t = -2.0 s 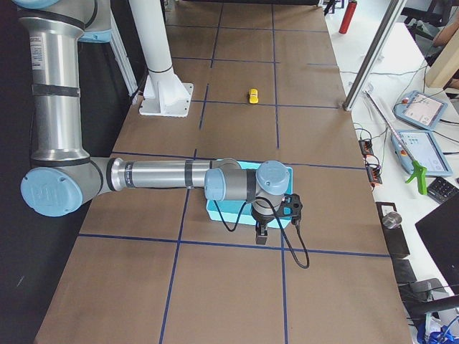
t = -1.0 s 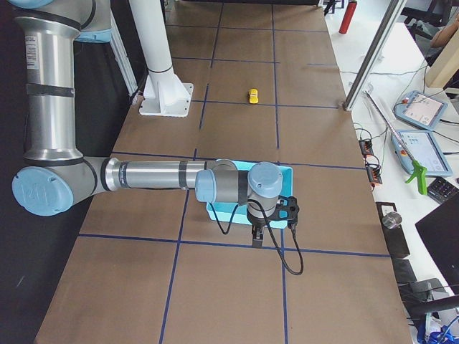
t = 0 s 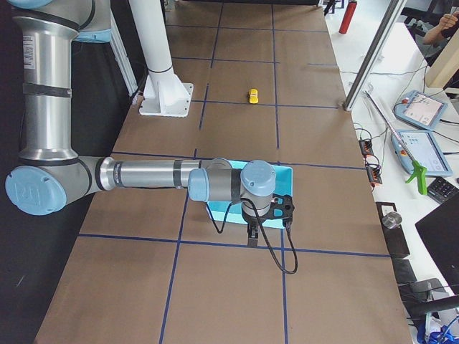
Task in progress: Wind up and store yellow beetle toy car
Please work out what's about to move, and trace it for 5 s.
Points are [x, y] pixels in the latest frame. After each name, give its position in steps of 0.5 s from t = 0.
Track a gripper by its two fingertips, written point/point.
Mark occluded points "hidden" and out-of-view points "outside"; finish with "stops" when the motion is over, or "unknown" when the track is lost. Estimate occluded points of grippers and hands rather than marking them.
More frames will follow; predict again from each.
robot's left gripper: outside [275, 10]/[269, 15] [275, 35]/[265, 38] [265, 59]/[251, 59] [264, 73]/[249, 72] [262, 82]/[246, 81] [260, 86]/[244, 86] [265, 93]/[249, 93] [263, 99]/[248, 99] [262, 100]/[247, 99] [260, 101]/[247, 100]

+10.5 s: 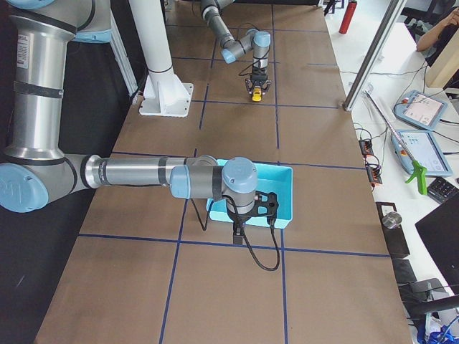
yellow beetle toy car: [257, 94] [256, 93] [256, 91] [255, 90] [254, 88] [253, 86] [253, 84] [252, 83] [251, 88] [245, 127] [243, 151]
robot's left gripper: [260, 100]/[252, 100] [260, 100]/[252, 99] [260, 98]/[251, 98] [259, 97]/[251, 96] [258, 95]/[249, 94] [257, 93]/[249, 92] [256, 90]/[248, 89] [256, 90]/[248, 89] [259, 89]/[245, 86] [262, 86]/[248, 84] [274, 73]/[259, 73]

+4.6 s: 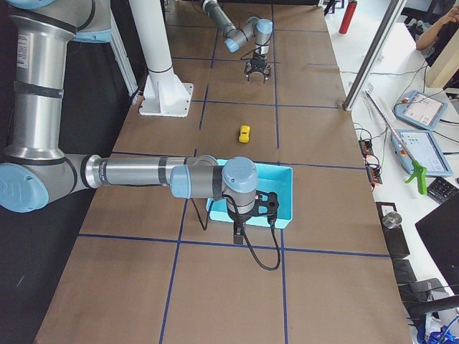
yellow beetle toy car: [245, 133] [242, 153] [242, 161] hidden hidden hidden hidden [242, 161] stops
robot's left gripper: [263, 85]/[249, 83] [275, 71]/[261, 71] [287, 48]/[273, 50] [289, 20]/[279, 24] [284, 5]/[277, 11] outside/[270, 5] outside/[266, 2] stops
robot's right gripper: [242, 213]/[240, 239] [242, 213]/[239, 238] [242, 213]/[239, 239] [242, 214]/[240, 239] [244, 211]/[243, 236] [247, 205]/[249, 228] [251, 191]/[257, 212] [254, 153]/[265, 171] [243, 127]/[258, 139] [236, 132]/[254, 137] [235, 148]/[254, 149]

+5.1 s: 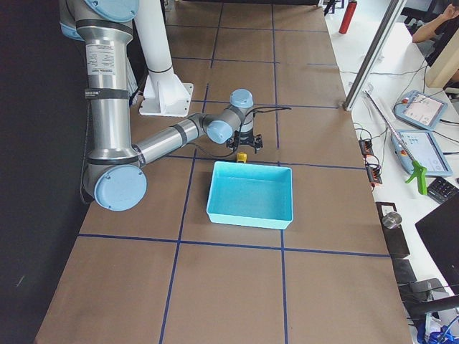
yellow beetle toy car: [242, 161] [242, 161] [242, 161] [242, 161] [242, 160] [243, 156] [244, 153] [246, 146] [248, 142] [250, 162] [250, 185]
robot's left gripper: outside/[265, 3] outside/[264, 3] outside/[264, 3] outside/[263, 3] outside/[262, 4] outside/[262, 4] outside/[263, 4] outside/[263, 3] outside/[263, 3] outside outside
robot's right gripper: [235, 151]/[254, 151] [233, 157]/[252, 157] [231, 158]/[250, 157] [231, 159]/[249, 158] [231, 161]/[249, 161] [234, 159]/[248, 158] [238, 149]/[245, 149] [241, 138]/[249, 138] [246, 133]/[254, 134] [247, 156]/[256, 156] [245, 178]/[254, 179]

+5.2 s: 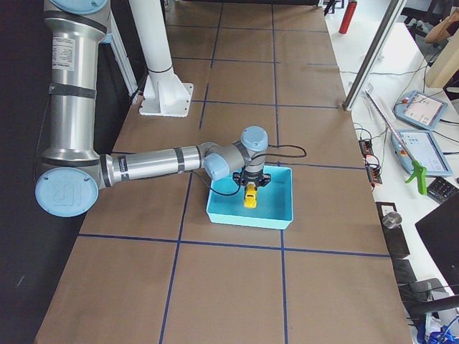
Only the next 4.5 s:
yellow beetle toy car: [250, 196] [247, 197] [243, 198] [240, 199] [240, 199] [240, 199] [240, 199] [240, 199] hidden hidden
robot's left gripper: outside [267, 2]/[266, 8] stops
robot's right gripper: [246, 188]/[255, 188] [243, 189]/[252, 189] [239, 192]/[247, 192] [236, 193]/[246, 193] [231, 190]/[251, 192] [236, 182]/[257, 184] [246, 183]/[267, 195] [254, 192]/[264, 215] [242, 205]/[242, 232] [234, 222]/[229, 249]

